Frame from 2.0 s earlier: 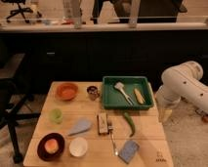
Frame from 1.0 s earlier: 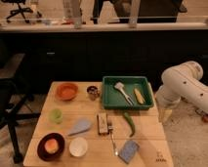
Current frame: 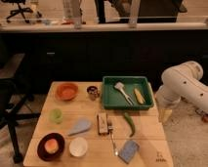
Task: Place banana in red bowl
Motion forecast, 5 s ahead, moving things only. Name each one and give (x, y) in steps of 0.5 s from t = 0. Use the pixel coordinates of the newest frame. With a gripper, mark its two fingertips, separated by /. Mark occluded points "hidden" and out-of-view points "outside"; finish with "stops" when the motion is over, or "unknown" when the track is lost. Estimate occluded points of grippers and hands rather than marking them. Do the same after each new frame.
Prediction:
robot's right gripper: (161, 121)/(155, 97) (159, 117)/(154, 95) (150, 109)/(150, 89) (141, 106)/(152, 89) (139, 105)/(152, 90) (138, 104)/(152, 90) (133, 100)/(149, 90) (128, 95)/(145, 89) (125, 95)/(141, 90) (124, 94)/(139, 90) (124, 94)/(139, 91)

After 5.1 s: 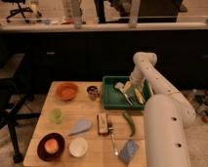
yellow banana: (139, 96) (139, 96) (139, 96) (139, 96) (139, 96) (139, 96) (139, 96) (138, 96) (137, 95) (136, 92) (135, 87)
white dish brush: (123, 92) (123, 92) (123, 92) (123, 92) (123, 92) (123, 92) (124, 92) (128, 93) (130, 93) stops
robot's right gripper: (124, 94)/(140, 91) (125, 95)/(141, 91) (127, 97)/(142, 92) (129, 97)/(143, 92) (130, 96)/(144, 91) (130, 99)/(143, 93) (132, 100)/(142, 95) (137, 98)/(139, 97) (138, 97)/(139, 97) (137, 93)/(138, 93) (135, 88)/(136, 87)

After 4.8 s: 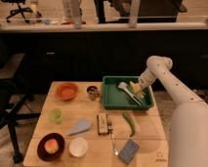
yellow banana: (136, 89) (133, 85) (128, 79) (125, 76) (124, 75) (114, 72) (105, 71) (96, 71) (90, 72) (83, 73) (79, 73)
robot's right gripper: (136, 90)/(137, 90) (134, 86)/(134, 85) (127, 80)/(128, 79) (127, 79)/(128, 79) (126, 79)/(127, 78) (115, 75)/(116, 75) (107, 74)/(107, 73) (96, 74)/(97, 73) (89, 75)/(89, 74) (84, 76)/(84, 75) (83, 76)/(84, 75)

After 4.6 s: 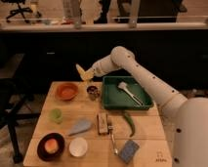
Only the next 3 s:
yellow banana: (82, 73) (78, 73) (74, 73) (68, 74) (63, 76) stops
robot's right gripper: (84, 76)/(85, 75) (84, 76)/(84, 75) (76, 76)/(77, 75) (68, 76)/(69, 76) (64, 78)/(64, 78) (61, 79)/(62, 78) (63, 79)/(64, 79)

